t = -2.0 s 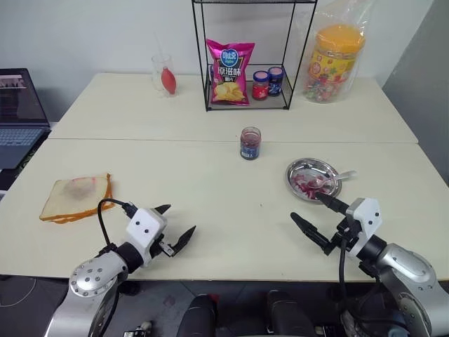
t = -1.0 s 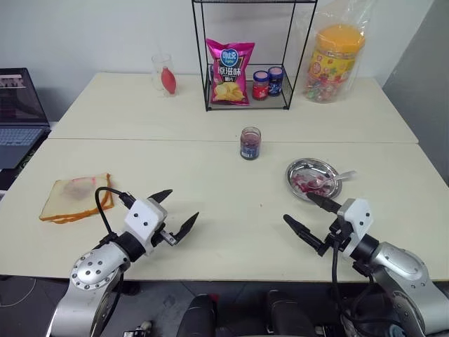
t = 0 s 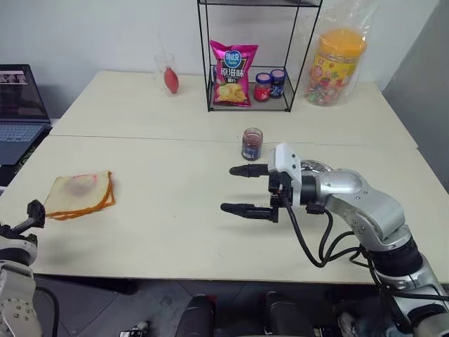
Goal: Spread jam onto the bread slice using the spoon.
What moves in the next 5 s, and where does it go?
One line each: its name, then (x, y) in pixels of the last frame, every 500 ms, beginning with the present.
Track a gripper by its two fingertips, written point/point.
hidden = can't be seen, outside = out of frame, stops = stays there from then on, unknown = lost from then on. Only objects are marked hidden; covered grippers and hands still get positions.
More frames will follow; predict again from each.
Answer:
bread slice: (76, 194) (76, 194) (76, 194) (76, 194) (101, 194) (164, 198) (224, 204) (226, 207) (224, 207) (228, 205) (227, 202)
left gripper: (34, 204)/(39, 219) (49, 199)/(48, 216) (57, 197)/(53, 216) (62, 201)/(58, 212) (90, 194)/(88, 197) (157, 183)/(155, 186) (220, 179)/(218, 182) (224, 179)/(223, 181) (220, 178)/(219, 180) (222, 177)/(221, 179) (220, 174)/(220, 179)
right gripper: (220, 206)/(229, 171) (222, 211)/(231, 176) (224, 211)/(233, 176) (226, 207)/(236, 173) (236, 210)/(247, 176) (258, 221)/(269, 186) (277, 236)/(288, 199) (280, 239)/(293, 202) (281, 241)/(295, 204) (282, 245)/(294, 207) (286, 238)/(300, 203)

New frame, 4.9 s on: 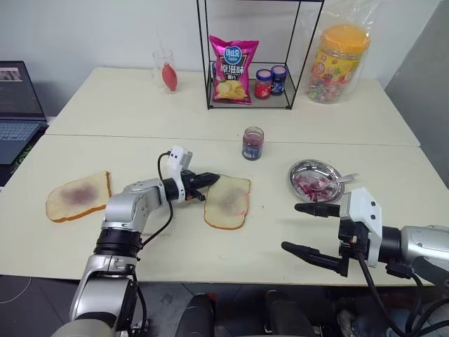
metal spoon: (333, 182) (332, 182) (331, 182) (328, 180) (328, 180) (329, 180) (330, 177) (333, 162) (297, 139) (251, 114) (250, 123)
left gripper: (220, 176)/(218, 178) (224, 168)/(226, 183) (228, 161)/(234, 189) (242, 164)/(247, 202) (251, 173)/(253, 212) (251, 177)/(254, 216) (250, 177)/(253, 215) (241, 166)/(248, 202) (216, 155)/(231, 184) (188, 143)/(211, 165) (187, 143)/(211, 164)
right gripper: (281, 244)/(294, 206) (306, 213)/(325, 188) (330, 181)/(357, 170) (351, 163)/(376, 165) (343, 166)/(349, 164) (339, 165)/(341, 162) (346, 162)/(348, 159) (355, 144)/(358, 140) (312, 116)/(314, 111) (256, 86)/(257, 81) (249, 97)/(250, 93)

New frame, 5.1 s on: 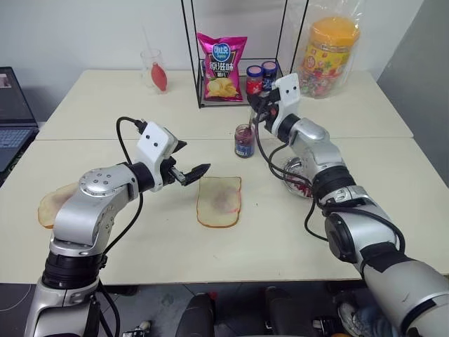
metal spoon: (250, 125) (247, 133) (247, 131) (248, 127) (250, 123) (253, 119) (255, 117) (257, 109) (225, 136) (213, 179) (217, 184)
left gripper: (187, 143)/(210, 164) (187, 142)/(210, 163) (188, 141)/(211, 162) (188, 139)/(212, 160) (189, 137)/(213, 158) (189, 135)/(214, 156) (192, 133)/(217, 154) (194, 133)/(218, 154) (166, 163)/(190, 186) (157, 196)/(178, 223) (165, 199)/(184, 226)
right gripper: (248, 99)/(249, 95) (241, 108)/(243, 105) (249, 108)/(251, 105) (255, 105)/(257, 101) (260, 101)/(261, 98) (265, 98)/(267, 94) (268, 97)/(270, 93) (276, 85)/(279, 81) (239, 107)/(241, 103) (212, 150)/(213, 147) (213, 158)/(215, 155)

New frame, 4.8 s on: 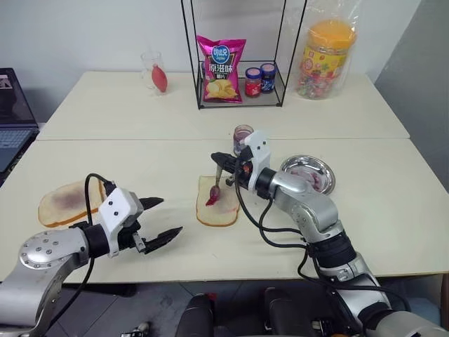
metal spoon: (217, 183) (218, 185) (218, 188) (237, 178) (235, 181) (232, 184) (220, 178) (219, 178) (228, 171) (253, 162) (305, 163)
left gripper: (164, 199)/(183, 227) (167, 198)/(186, 226) (170, 196)/(188, 224) (175, 192)/(193, 220) (173, 197)/(189, 226) (171, 202)/(186, 232) (166, 201)/(182, 230) (165, 197)/(181, 226) (168, 190)/(185, 218) (192, 183)/(207, 213) (240, 170)/(251, 204)
right gripper: (211, 157)/(213, 154) (217, 160)/(218, 157) (223, 163)/(224, 160) (246, 154)/(247, 151) (243, 156)/(244, 154) (240, 159)/(242, 156) (229, 151)/(230, 148) (227, 152)/(229, 149) (238, 144)/(239, 141) (266, 135)/(268, 132) (325, 141)/(327, 137)

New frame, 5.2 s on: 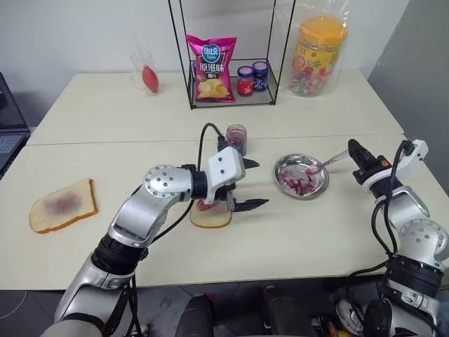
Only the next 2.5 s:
metal spoon: (326, 163) (330, 173) (321, 173) (320, 174) stops
left gripper: (260, 165)/(269, 200) (277, 161)/(286, 196) (278, 161)/(286, 196) (247, 155)/(258, 189) (216, 150)/(230, 181) (168, 148)/(187, 177)
right gripper: (349, 144)/(351, 140) (351, 157)/(354, 153) (341, 155)/(344, 151) (339, 151)/(350, 146) (336, 147)/(357, 142) (331, 155)/(358, 143)

